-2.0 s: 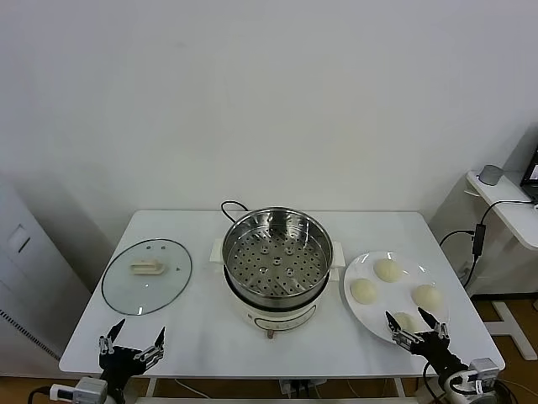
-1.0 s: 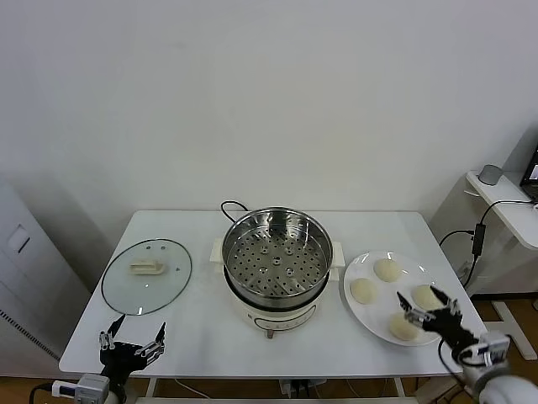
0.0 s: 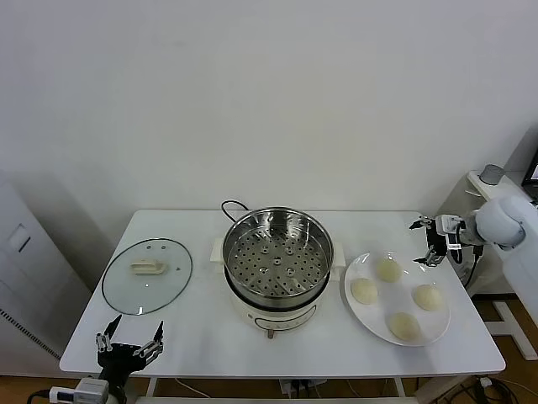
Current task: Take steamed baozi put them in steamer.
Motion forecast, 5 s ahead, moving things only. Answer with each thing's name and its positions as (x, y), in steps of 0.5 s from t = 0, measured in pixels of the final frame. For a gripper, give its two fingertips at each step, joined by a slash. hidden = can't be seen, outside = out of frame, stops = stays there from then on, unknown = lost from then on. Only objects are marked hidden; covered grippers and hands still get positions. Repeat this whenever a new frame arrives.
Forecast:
white baozi: (388, 269) (388, 269) (388, 269) (388, 269) (388, 269) (383, 263) (359, 228) (332, 202) (291, 205) (276, 220) (272, 231)
robot's right gripper: (414, 235)/(417, 265) (400, 248)/(405, 276) (393, 256)/(398, 283) (390, 257)/(395, 284) (389, 259)/(393, 285) (391, 263)/(393, 277) (371, 224)/(374, 238) (314, 190)/(322, 204) (277, 203)/(291, 212) (270, 222)/(285, 228) (265, 233)/(280, 237)

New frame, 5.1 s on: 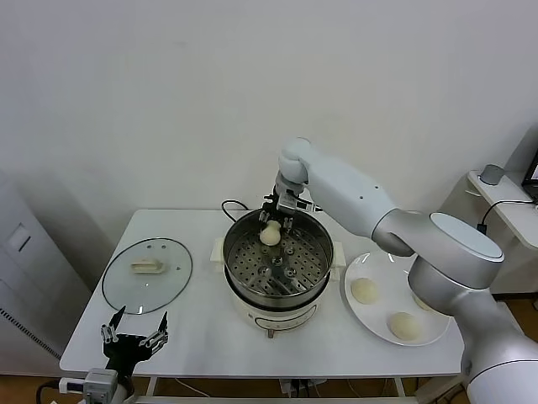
white baozi: (364, 290) (364, 290) (364, 290) (364, 290) (364, 290) (364, 290) (364, 290) (364, 290) (365, 289) (369, 283) (355, 267)
robot's left gripper: (125, 310)/(164, 315) (127, 310)/(166, 315) (128, 309)/(167, 313) (129, 309)/(167, 313) (132, 314)/(171, 318) (133, 316)/(171, 320) (134, 317)/(172, 322) (135, 317)/(172, 322) (135, 317)/(173, 321) (141, 314)/(178, 319) (134, 310)/(172, 315)
robot's right gripper: (265, 234)/(280, 239) (261, 229)/(288, 238) (279, 202)/(309, 217) (356, 188)/(373, 217) (386, 243)/(395, 274) (377, 269)/(384, 299) (368, 276)/(373, 304) (363, 280)/(368, 308) (363, 281)/(367, 307) (373, 278)/(375, 294) (378, 240)/(380, 257)

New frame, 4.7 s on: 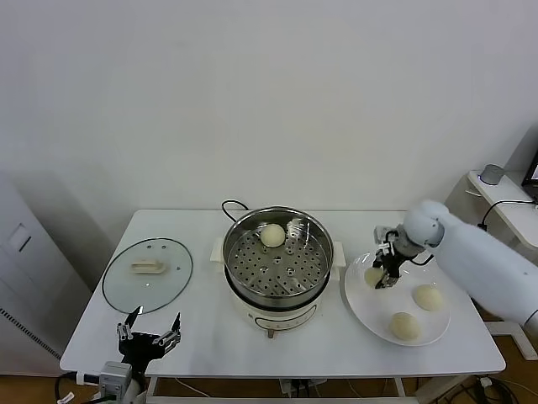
white baozi: (375, 277) (342, 260) (310, 243) (272, 241) (253, 254) (246, 261) stops
robot's left gripper: (140, 311)/(178, 316) (131, 308)/(169, 312) (129, 307)/(168, 311) (135, 306)/(173, 310) (136, 305)/(174, 310) (136, 305)/(175, 310) (137, 304)/(176, 309) (139, 309)/(176, 313) (141, 318)/(179, 322) (142, 323)/(180, 327) (142, 325)/(179, 329)
robot's right gripper: (379, 267)/(381, 284) (365, 224)/(368, 241) (310, 219)/(311, 236) (267, 240)/(268, 257) (250, 254)/(250, 271) (249, 246)/(251, 275) (315, 217)/(318, 246) (401, 237)/(411, 270) (407, 278)/(419, 311) (409, 303)/(421, 335) (404, 309)/(415, 341)

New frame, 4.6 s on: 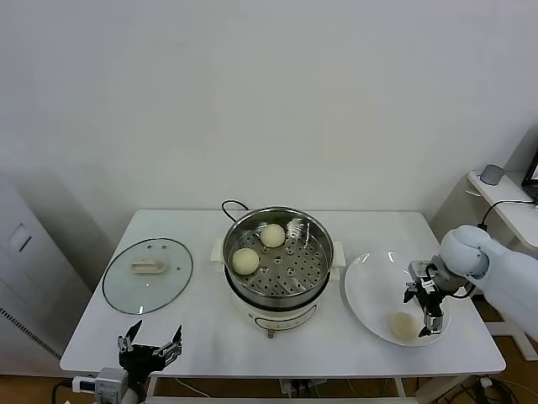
white baozi: (404, 326) (404, 326) (404, 326) (405, 324) (399, 288) (370, 264) (330, 257) (289, 250) (279, 272) (275, 281) (274, 282)
robot's left gripper: (142, 324)/(179, 328) (142, 325)/(180, 329) (143, 325)/(180, 329) (145, 324)/(182, 328) (142, 319)/(179, 322) (133, 310)/(172, 314) (129, 305)/(168, 309) stops
robot's right gripper: (408, 305)/(420, 337) (404, 309)/(414, 341) (401, 311)/(412, 342) (406, 317)/(412, 336) (404, 285)/(409, 303) (367, 218)/(372, 235) (314, 216)/(326, 232) (281, 253)/(301, 259) (270, 277)/(289, 276) (267, 286)/(287, 285) (263, 275)/(297, 277)

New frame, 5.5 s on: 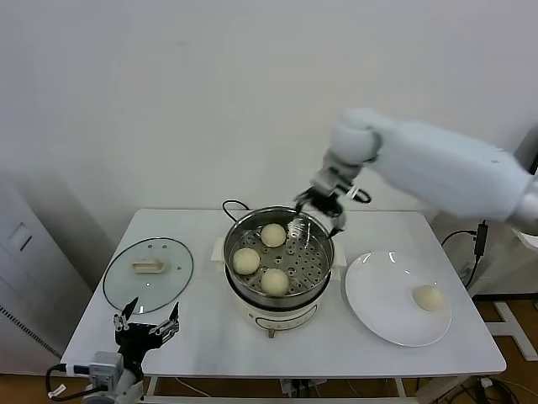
white baozi: (428, 297) (428, 297) (428, 297) (428, 297) (428, 297) (428, 297) (428, 297) (429, 296) (429, 281) (390, 235) (327, 221)
robot's left gripper: (138, 301)/(176, 305) (143, 306)/(181, 309) (145, 315)/(183, 317) (145, 320)/(182, 323) (146, 322)/(183, 324) (146, 324)/(182, 326) (146, 324)/(183, 326) (147, 324)/(183, 326) (146, 322)/(182, 324) (145, 317)/(182, 321) (144, 311)/(181, 314)
robot's right gripper: (309, 214)/(336, 238) (397, 208)/(411, 239) (422, 246)/(432, 276) (423, 269)/(432, 298) (425, 280)/(435, 309) (422, 284)/(432, 312) (423, 284)/(431, 313) (425, 289)/(431, 309) (429, 278)/(433, 294) (388, 226)/(391, 242) (325, 214)/(327, 229)

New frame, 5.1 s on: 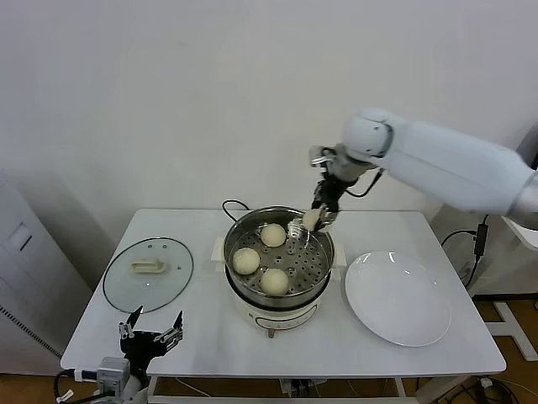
white baozi: (314, 220) (309, 232) (304, 244) (303, 247) stops
robot's left gripper: (143, 310)/(180, 314) (142, 309)/(179, 312) (145, 309)/(181, 312) (145, 308)/(181, 311) (138, 298)/(175, 299) (137, 285)/(175, 285) (126, 270)/(165, 274) (129, 256)/(151, 273) (135, 250)/(139, 271) (134, 246)/(137, 268) (137, 243)/(141, 264)
robot's right gripper: (315, 217)/(317, 233) (300, 237)/(303, 251) (304, 242)/(307, 258) (307, 228)/(311, 256) (307, 196)/(303, 226) (342, 163)/(320, 183) (397, 220)/(370, 221) (416, 260)/(389, 256) (423, 273)/(396, 268) (422, 279)/(395, 273) (422, 282)/(395, 275)

